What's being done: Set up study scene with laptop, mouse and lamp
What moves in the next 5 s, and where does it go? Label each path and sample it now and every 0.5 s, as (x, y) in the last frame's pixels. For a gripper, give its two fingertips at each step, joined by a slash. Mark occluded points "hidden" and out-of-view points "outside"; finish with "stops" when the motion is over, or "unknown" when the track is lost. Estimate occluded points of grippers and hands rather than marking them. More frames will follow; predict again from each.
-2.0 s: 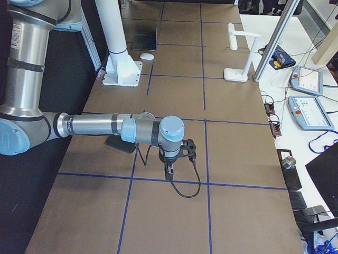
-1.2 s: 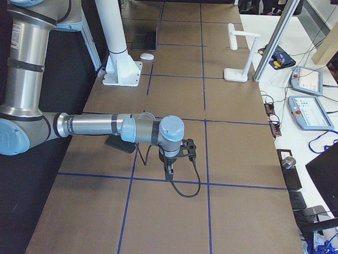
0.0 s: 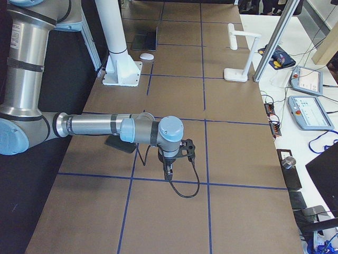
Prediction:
grey laptop: (147, 38) (147, 38) (147, 38) (147, 38) (147, 38) (149, 38) (152, 38) (155, 39) (169, 41) (182, 45) (194, 52)
robot's left gripper: outside/(191, 2) (190, 8)/(181, 10) (172, 14)/(162, 13) (162, 19)/(152, 16) (162, 22)/(152, 18) (161, 23)/(155, 22) (162, 22)/(161, 22) (167, 21)/(167, 21) (180, 21)/(180, 21) (197, 26)/(197, 26) (215, 34)/(214, 34)

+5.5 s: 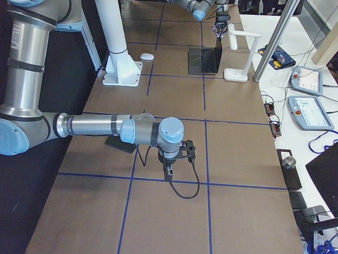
robot's left gripper: (220, 42)/(219, 42) (222, 42)/(217, 42) (228, 30)/(216, 31) (224, 18)/(213, 20) (217, 13)/(210, 16) (209, 10)/(205, 13) stops
robot's right gripper: (165, 159)/(167, 177) (165, 159)/(166, 177) (165, 159)/(167, 177) (165, 158)/(167, 177) (168, 153)/(171, 171) (166, 139)/(168, 156) (154, 131)/(153, 147) (140, 132)/(137, 146) (133, 136)/(129, 149) (130, 138)/(126, 150) (129, 142)/(126, 152)

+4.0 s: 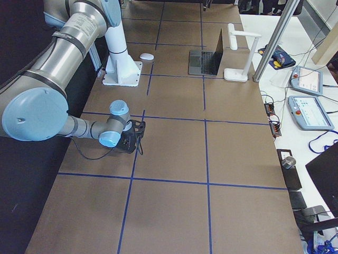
black mouse pad: (123, 140) (123, 140) (123, 140) (122, 138) (131, 128) (145, 117) (167, 106) (189, 95) (199, 90) (202, 89) (204, 88)
robot's right gripper: (133, 136)/(129, 149) (130, 138)/(126, 150) (129, 142)/(126, 152) (128, 147)/(128, 147) (136, 138)/(136, 139) (153, 126)/(153, 127) (175, 115)/(175, 116) (196, 99)/(196, 99) (208, 90)/(208, 90) (211, 85)/(211, 85) (212, 86)/(209, 93)

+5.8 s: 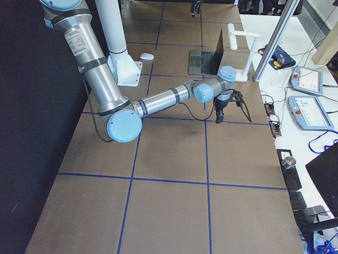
white computer mouse: (147, 57) (147, 57) (147, 57) (147, 57) (147, 57) (147, 57) (147, 57) (147, 57) (148, 55) (155, 53) (165, 53)
robot's left gripper: (197, 15)/(193, 19) (186, 17)/(182, 21) (177, 28)/(174, 33) (164, 41)/(161, 47) (153, 48)/(149, 53) (148, 51)/(144, 57) (146, 55)/(142, 61) (147, 55)/(143, 61) (148, 55)/(146, 59) (152, 51)/(150, 55) (164, 51)/(162, 55)
robot's right gripper: (216, 112)/(218, 124) (210, 141)/(215, 156) (185, 151)/(190, 169) (175, 152)/(179, 170) stops

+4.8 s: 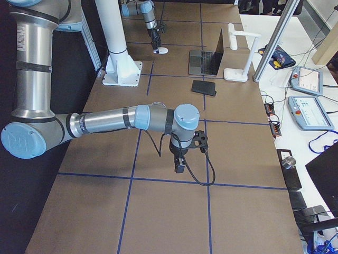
white computer mouse: (161, 50) (174, 59) (186, 70) (198, 82) (202, 85) stops
robot's left gripper: (160, 50)/(157, 54) (173, 57)/(172, 61) (185, 69)/(184, 74) (197, 81)/(196, 86) (202, 84)/(201, 90) (202, 85)/(201, 91) (203, 82)/(202, 89) (203, 76)/(202, 83) (195, 58)/(193, 65) (192, 37)/(187, 43) (196, 16)/(191, 21)
robot's right gripper: (174, 152)/(177, 170) (173, 152)/(176, 171) (173, 153)/(176, 171) (173, 153)/(176, 171) (173, 153)/(176, 171) (173, 153)/(176, 171) (173, 153)/(176, 171) (172, 154)/(175, 172) (170, 155)/(173, 173) (167, 157)/(170, 176) (167, 158)/(169, 176)

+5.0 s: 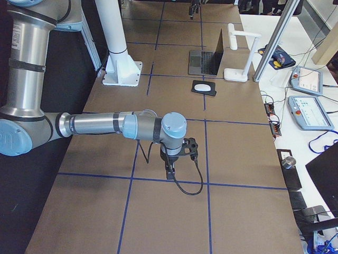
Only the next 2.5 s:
robot's left gripper: (196, 16)/(191, 21) outside/(189, 4) outside stops

